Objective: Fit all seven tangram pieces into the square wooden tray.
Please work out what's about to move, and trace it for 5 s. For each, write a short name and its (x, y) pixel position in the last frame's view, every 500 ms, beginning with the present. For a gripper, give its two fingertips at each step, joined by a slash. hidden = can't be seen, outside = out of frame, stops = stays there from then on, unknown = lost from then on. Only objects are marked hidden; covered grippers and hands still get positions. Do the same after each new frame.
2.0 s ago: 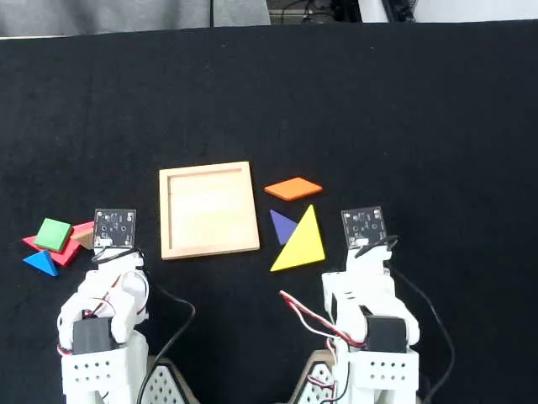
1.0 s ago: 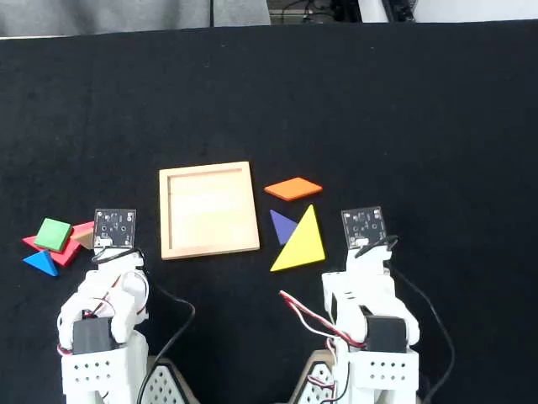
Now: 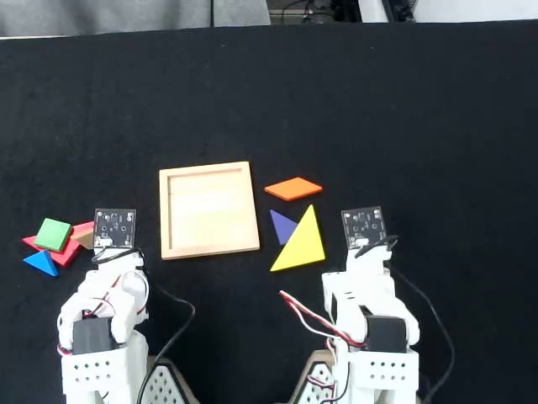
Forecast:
left gripper: (114, 271)/(123, 271) (114, 271)/(122, 271) (114, 271)/(122, 271) (112, 270)/(121, 270) (117, 259)/(133, 261) (147, 238)/(173, 245) (206, 226)/(228, 234) (255, 230)/(277, 241) (277, 235)/(299, 244) (290, 237)/(313, 244) (295, 237)/(320, 245)
right gripper: (346, 251)/(363, 249) (341, 240)/(359, 237) (335, 229)/(355, 225) (333, 212)/(355, 207) (350, 189)/(372, 185) (369, 191)/(390, 192) (388, 200)/(407, 207) (432, 206)/(447, 217) (458, 212)/(471, 227) (468, 213)/(480, 230) (460, 209)/(474, 225)

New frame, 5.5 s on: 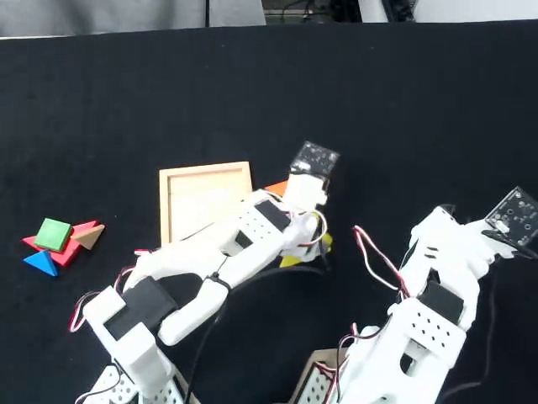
large yellow triangle: (305, 241) (306, 241) (307, 242) (310, 244) (309, 249) (308, 246) (300, 251) (298, 252) (298, 252) (300, 252) (302, 251)
left gripper: (299, 237)/(326, 247) (299, 239)/(325, 249) (297, 241)/(328, 255) (302, 244)/(344, 259) (305, 242)/(342, 258) (307, 240)/(339, 258) (305, 230)/(328, 244) (288, 251)/(309, 267) (284, 257)/(311, 279) (287, 252)/(317, 280) (294, 247)/(324, 276)
right gripper: (453, 205)/(467, 221) (453, 205)/(467, 221) (453, 205)/(467, 221) (453, 205)/(467, 221) (453, 205)/(467, 221) (453, 205)/(467, 221) (453, 205)/(467, 221) (454, 205)/(468, 221) (449, 203)/(464, 218) (443, 201)/(459, 216) (442, 201)/(458, 215)

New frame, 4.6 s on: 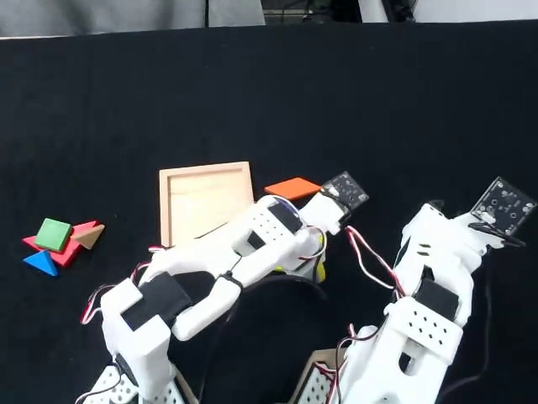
large yellow triangle: (301, 252) (303, 250) (303, 247) (287, 230) (238, 187) (212, 190) (185, 193) (175, 196) (177, 200) (179, 205) (179, 206)
left gripper: (288, 251)/(318, 280) (295, 245)/(324, 275) (300, 239)/(325, 270) (286, 223)/(313, 250) (242, 177)/(272, 193) (210, 178)/(243, 189) (179, 180)/(214, 185) (167, 183)/(203, 186) (168, 188)/(204, 191) (169, 193)/(205, 196) (168, 195)/(205, 197)
right gripper: (442, 201)/(458, 215) (442, 201)/(458, 215) (442, 201)/(458, 215) (443, 200)/(459, 214) (444, 195)/(460, 209) (431, 194)/(448, 206) (419, 192)/(437, 202) (413, 192)/(432, 201) stops

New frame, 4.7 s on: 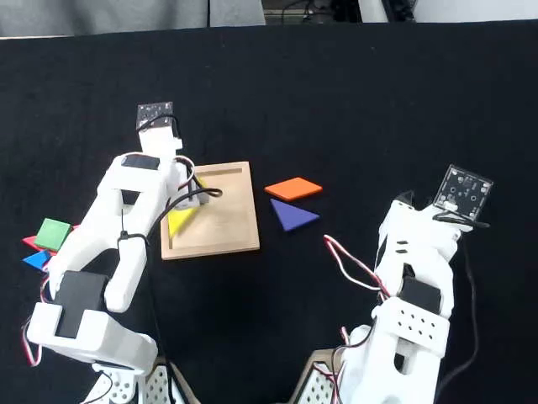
left gripper: (169, 195)/(206, 198) (167, 194)/(204, 196) (166, 194)/(204, 196) (169, 192)/(212, 194) (176, 182)/(220, 185) (200, 190)/(241, 196) (174, 188)/(218, 190) (107, 203)/(154, 206) (49, 227)/(96, 237) (46, 239)/(95, 251) (37, 224)/(84, 233)

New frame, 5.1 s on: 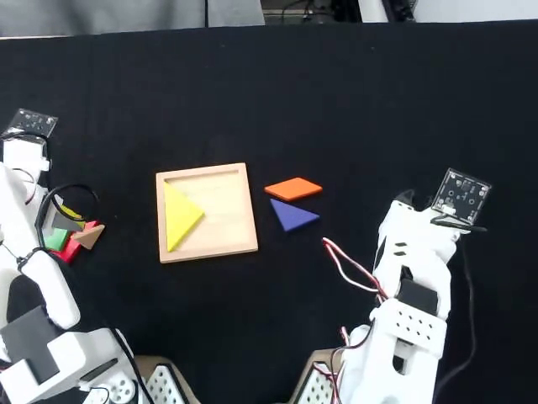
large red triangle: (61, 242) (61, 242) (61, 242) (61, 242) (61, 242) (61, 242) (61, 242) (61, 247) (59, 257) (54, 264) (51, 268)
small tan triangle: (88, 237) (88, 237) (88, 237) (88, 237) (88, 237) (88, 237) (88, 237) (95, 244) (108, 261) stops
small blue triangle: hidden hidden hidden hidden hidden hidden (42, 263) (38, 266) (30, 274) hidden hidden
left gripper: (35, 221)/(82, 229) (34, 219)/(83, 226) (34, 218)/(83, 223) (30, 215)/(80, 215) (27, 214)/(76, 210) (34, 216)/(57, 213) (65, 219)/(80, 221) (61, 226)/(75, 231) (55, 239)/(70, 243) (33, 247)/(49, 253) (26, 259)/(50, 273)
right gripper: (413, 189)/(431, 199) (413, 189)/(431, 199) (413, 189)/(431, 199) (413, 189)/(431, 199) (413, 189)/(431, 199) (412, 191)/(431, 200) (404, 190)/(423, 198) stops

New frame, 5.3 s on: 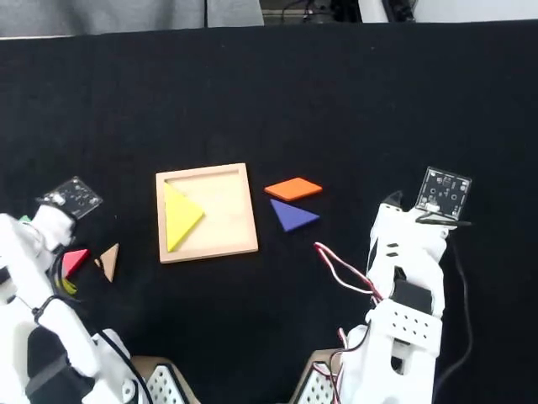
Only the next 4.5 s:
left gripper: (35, 269)/(71, 295) (35, 271)/(72, 296) (13, 246)/(45, 257) (0, 236)/(29, 235) (25, 268)/(64, 298) (26, 267)/(54, 294) (15, 269)/(28, 283) (9, 270)/(19, 284) (4, 266)/(13, 279) outside

